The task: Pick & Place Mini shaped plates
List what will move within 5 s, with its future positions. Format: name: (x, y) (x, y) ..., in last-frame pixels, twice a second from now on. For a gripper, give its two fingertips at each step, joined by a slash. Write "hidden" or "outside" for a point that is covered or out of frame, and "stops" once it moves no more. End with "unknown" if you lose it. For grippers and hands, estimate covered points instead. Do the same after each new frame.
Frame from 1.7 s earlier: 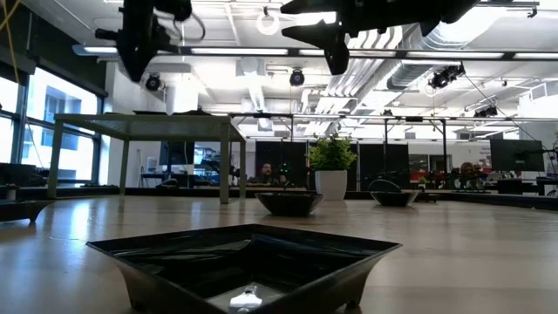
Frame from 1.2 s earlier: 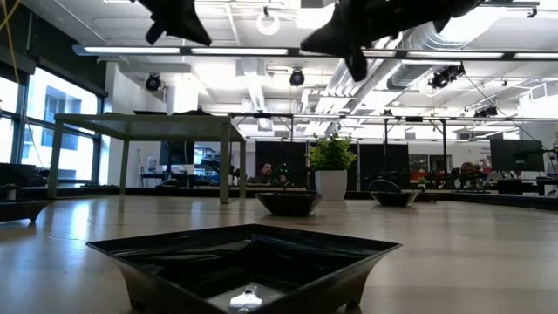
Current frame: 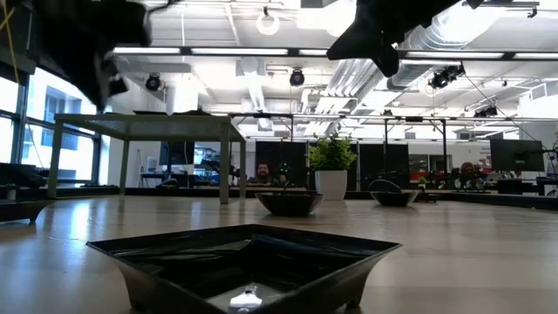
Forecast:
shallow black square plate: (12, 212) (12, 212) (12, 212) (12, 212) (9, 211) (25, 186) (110, 112) (156, 70) (146, 86) (153, 103) (153, 109)
robot's left gripper: (101, 108)/(101, 108) (51, 143)/(48, 141) (37, 161)/(19, 154) (33, 200)/(14, 197) (16, 203)/(15, 202) (18, 181)/(17, 181) (110, 103)/(110, 103) (155, 60)/(155, 60) (129, 81)/(129, 81) (139, 95)/(139, 95) (142, 101)/(143, 100)
robot's right gripper: (328, 56)/(328, 56) (324, 49)/(324, 49) (324, 48)/(324, 48) stops

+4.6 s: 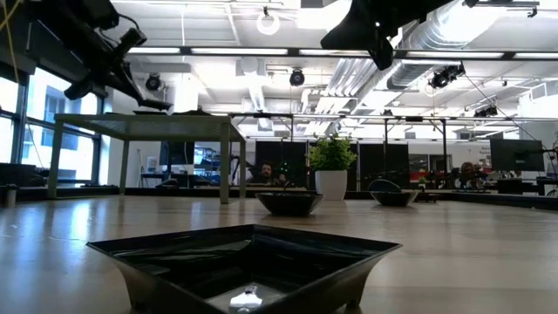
robot's left gripper: (141, 98)/(141, 98) (142, 101)/(143, 100) (141, 97)/(146, 92) (130, 53)/(130, 52) (139, 45)/(139, 45) (170, 46)/(170, 46) (211, 55)/(211, 55) (217, 57)/(217, 57) (217, 57)/(217, 57) (215, 61)/(215, 61) (214, 63)/(214, 63)
robot's right gripper: (322, 45)/(322, 45) (321, 45)/(322, 46) (321, 45)/(322, 46) (335, 49)/(335, 49) (358, 67)/(358, 67) (361, 62)/(361, 63) (397, 72)/(397, 72) outside outside outside outside

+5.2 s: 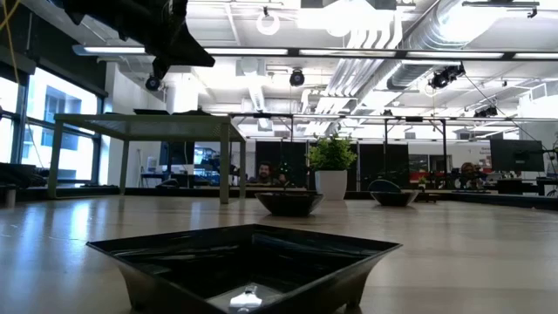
deep black square dish: hidden (418, 95) (221, 148) (200, 183) (198, 201) (198, 201) (198, 201) (198, 200) (196, 198) (207, 106) (213, 54)
robot's left gripper: (214, 63)/(214, 63) (213, 64)/(213, 64) (212, 67)/(212, 67) (208, 73)/(208, 73) (198, 77)/(198, 77) (176, 107)/(176, 105) (182, 157)/(185, 150) (187, 188)/(191, 184) (186, 190)/(186, 190) (199, 93)/(199, 93) (192, 54)/(192, 54)
robot's right gripper: outside (402, 104)/(402, 105) (246, 145)/(247, 145) (230, 166)/(233, 168) (249, 88)/(250, 89) (332, 82)/(333, 82) (361, 82)/(361, 82) stops

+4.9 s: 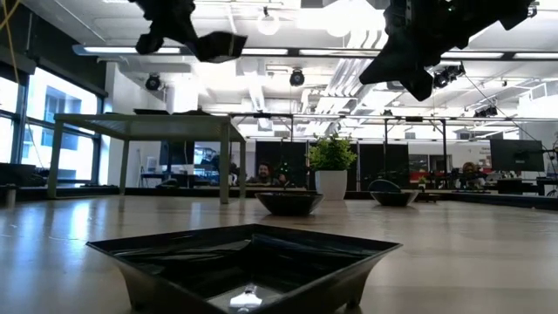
deep black square dish: (217, 47) (195, 82) (196, 105) (188, 114) stops
robot's left gripper: (199, 51)/(199, 51) (180, 78)/(180, 78) (183, 102)/(183, 102) (175, 109)/(180, 106) (189, 84)/(191, 82) (260, 24)/(260, 24) (290, 29)/(290, 29) (278, 29)/(278, 29) stops
robot's right gripper: (360, 81)/(360, 81) (360, 81)/(360, 81) (360, 81)/(360, 81) (360, 81)/(360, 81) (361, 79)/(361, 79) (362, 98)/(365, 102) (402, 137)/(413, 143) (416, 183)/(429, 191) (414, 184)/(424, 192) (408, 171)/(423, 180) (411, 175)/(428, 183)

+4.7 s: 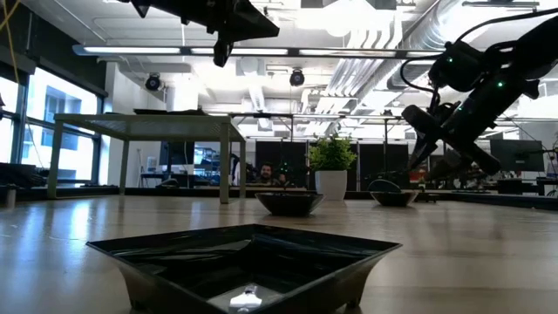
shallow black curved dish: (393, 198) (393, 198) (393, 198) (393, 198) (392, 199) (358, 164) (323, 130) (289, 105) (265, 95) (258, 85) (250, 79)
robot's left gripper: (277, 32)/(277, 32) (276, 33)/(276, 33) (276, 32)/(277, 32) (276, 33)/(276, 33) (276, 33)/(276, 33) (271, 44)/(271, 44) (237, 28)/(237, 28) (235, 63)/(236, 59) (242, 75)/(245, 68) (245, 80)/(249, 73) (245, 78)/(245, 77)
robot's right gripper: (407, 171)/(424, 180) (412, 185)/(429, 194) (410, 193)/(426, 201) (408, 200)/(418, 206) (407, 200)/(409, 202) (385, 170)/(386, 170) (343, 115)/(344, 116) (294, 102)/(295, 103) (275, 85)/(276, 86) (268, 76)/(268, 77) (267, 74)/(268, 76)

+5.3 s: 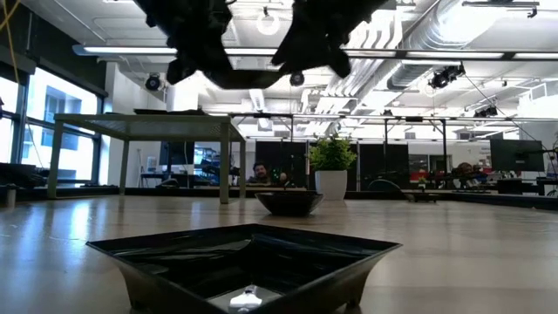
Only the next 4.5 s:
shallow black curved dish: (243, 78) (206, 40) (175, 68) (143, 95) hidden hidden hidden hidden hidden hidden
robot's left gripper: (235, 80)/(235, 80) (193, 46)/(193, 46) (119, 64)/(119, 64) (111, 94)/(111, 94) (109, 106)/(110, 106) (107, 106)/(114, 102) (110, 98)/(112, 96) (126, 68)/(126, 68) (184, 73)/(184, 73) (201, 108)/(201, 108)
robot's right gripper: (274, 64)/(279, 72) (297, 22)/(303, 33) (297, 24)/(301, 31) (294, 18)/(298, 25) (294, 19)/(298, 26) (294, 19)/(298, 26) (294, 19)/(298, 25) (301, 21)/(301, 22) (300, 56)/(300, 56) (348, 43)/(348, 43)

